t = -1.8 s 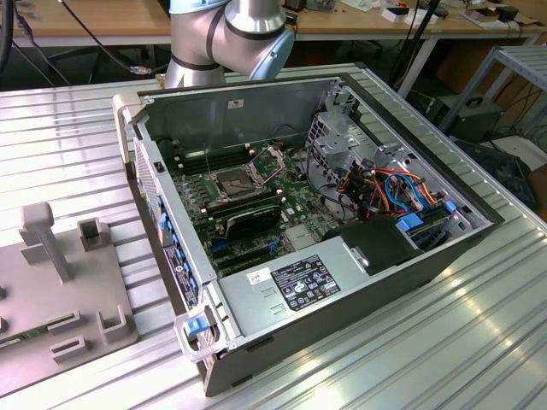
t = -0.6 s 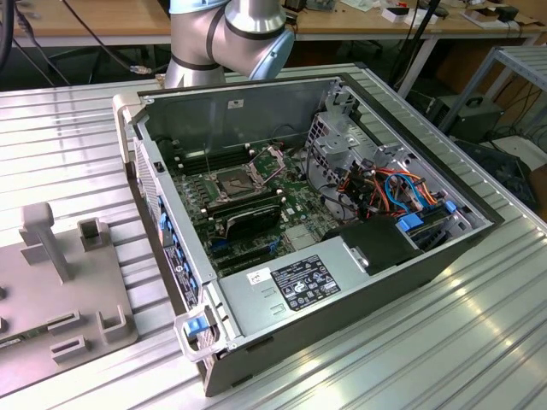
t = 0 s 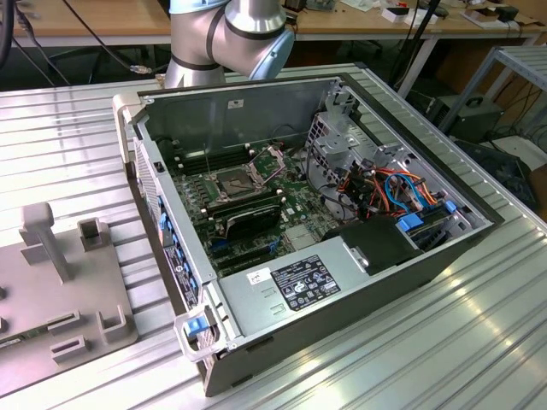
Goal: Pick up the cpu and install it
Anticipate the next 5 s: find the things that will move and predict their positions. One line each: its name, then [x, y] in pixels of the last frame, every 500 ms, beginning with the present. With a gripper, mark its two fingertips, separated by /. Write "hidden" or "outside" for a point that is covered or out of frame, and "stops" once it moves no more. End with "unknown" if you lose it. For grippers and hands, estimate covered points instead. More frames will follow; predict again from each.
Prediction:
gripper: outside outside outside outside outside outside outside [5, 200]/outside [11, 199]/outside [15, 198]/outside [22, 197]/outside

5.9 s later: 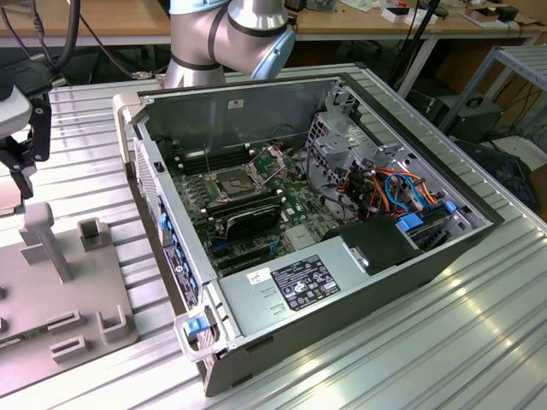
square silver CPU chip: [3, 197] [6, 196] [9, 195] [11, 195] [12, 194] [13, 194] [14, 194] [15, 193] [16, 193] [23, 192] [31, 190]
gripper: [29, 195]/outside [34, 194]/outside [39, 193]/outside [43, 192]/outside [43, 192]/outside [44, 192]/outside [47, 191]/outside [48, 191]/outside [48, 191]/outside [52, 190]/outside [59, 189]/[6, 200]

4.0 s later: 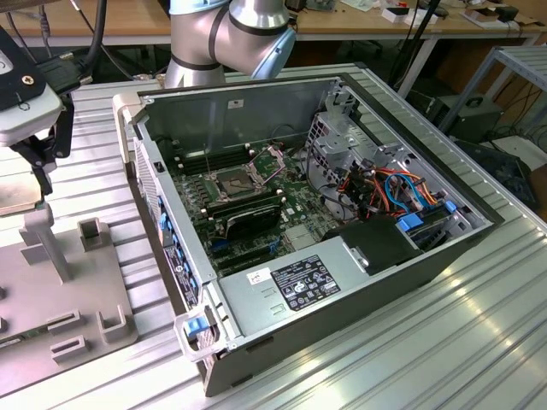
square silver CPU chip: [16, 193] [23, 192] [31, 190] [38, 189] [44, 188] [47, 188] [50, 187] [52, 187] [55, 186] [59, 185] [62, 184]
gripper: [48, 191]/outside [52, 190]/outside [59, 189]/[6, 200] [67, 187]/[16, 198] [75, 185]/[25, 196] [78, 185]/[28, 196] [81, 184]/[31, 195] [83, 184]/[33, 195] [85, 183]/[36, 194] [88, 183]/[38, 194] [91, 182]/[42, 193]

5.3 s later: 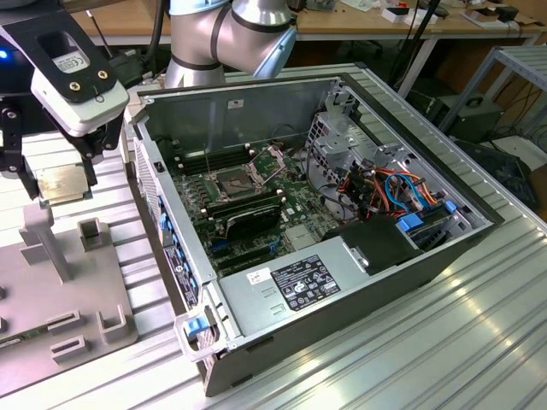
square silver CPU chip: [63, 184] [65, 184] [67, 184] [69, 184] [71, 183] [72, 183] [74, 183] [75, 182] stops
gripper: [92, 182]/[44, 193] [94, 182]/[45, 192] [96, 181]/[47, 192] [98, 181]/[50, 191] [99, 180]/[51, 191] [100, 180]/[53, 191] [102, 180]/[55, 190] [103, 180]/[56, 190] stops

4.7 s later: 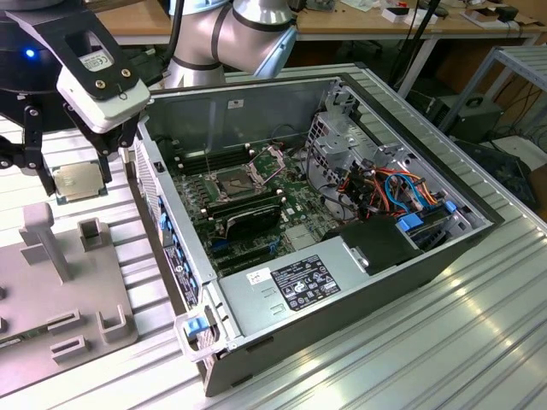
square silver CPU chip: [79, 182] [80, 181] [81, 181] [82, 181] [85, 180] [87, 180] [92, 179] [96, 178] stops
gripper: [106, 179]/[59, 189] [107, 179]/[60, 189] [108, 179]/[61, 189] [109, 178]/[62, 189] [109, 178]/[62, 189] [113, 178]/[66, 188] [120, 176]/[74, 186] [122, 176]/[77, 186] stops

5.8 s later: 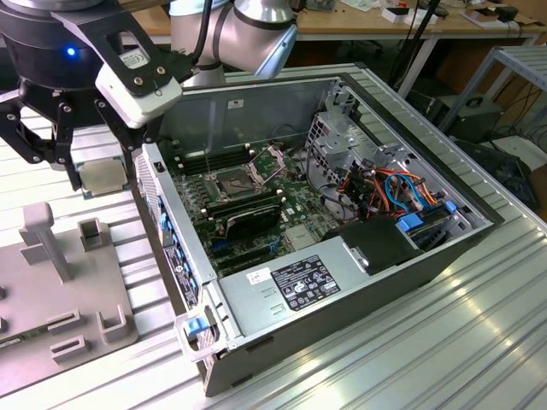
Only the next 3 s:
square silver CPU chip: [103, 177] [106, 176] [107, 176] [108, 176] [112, 175] [117, 174] [121, 173]
gripper: [128, 174]/[83, 184] [131, 174]/[86, 184] [131, 174]/[86, 184] [132, 174]/[88, 183] [136, 173]/[92, 182] [140, 172]/[97, 181] [145, 171]/[102, 180]

